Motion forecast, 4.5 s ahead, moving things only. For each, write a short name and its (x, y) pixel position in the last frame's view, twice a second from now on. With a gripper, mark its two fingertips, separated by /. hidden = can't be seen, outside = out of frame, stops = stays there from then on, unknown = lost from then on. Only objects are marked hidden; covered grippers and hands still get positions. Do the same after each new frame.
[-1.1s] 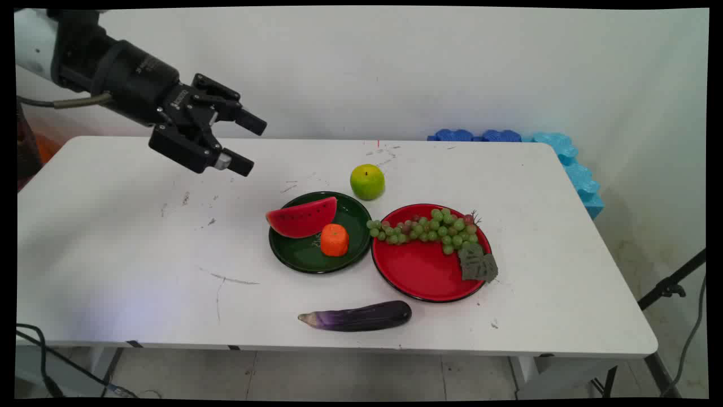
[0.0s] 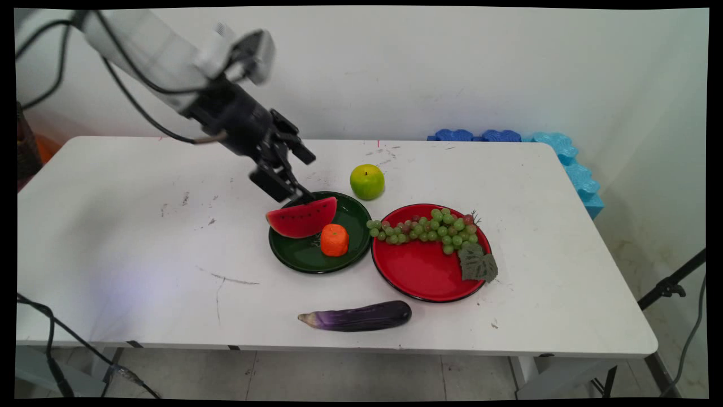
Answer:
small orange fruit: (334, 240) (334, 240) (334, 240) (334, 240) (336, 237) (340, 231) (344, 228) (347, 239) (350, 266) (356, 276)
black robot gripper: (307, 201)/(311, 159) (318, 225)/(322, 184) (329, 247)/(332, 208) (337, 257)/(338, 224) (341, 253)/(341, 227) (346, 246)/(345, 221) (352, 241)/(350, 215) (357, 252)/(354, 226) (360, 280)/(357, 255) (365, 290)/(362, 264)

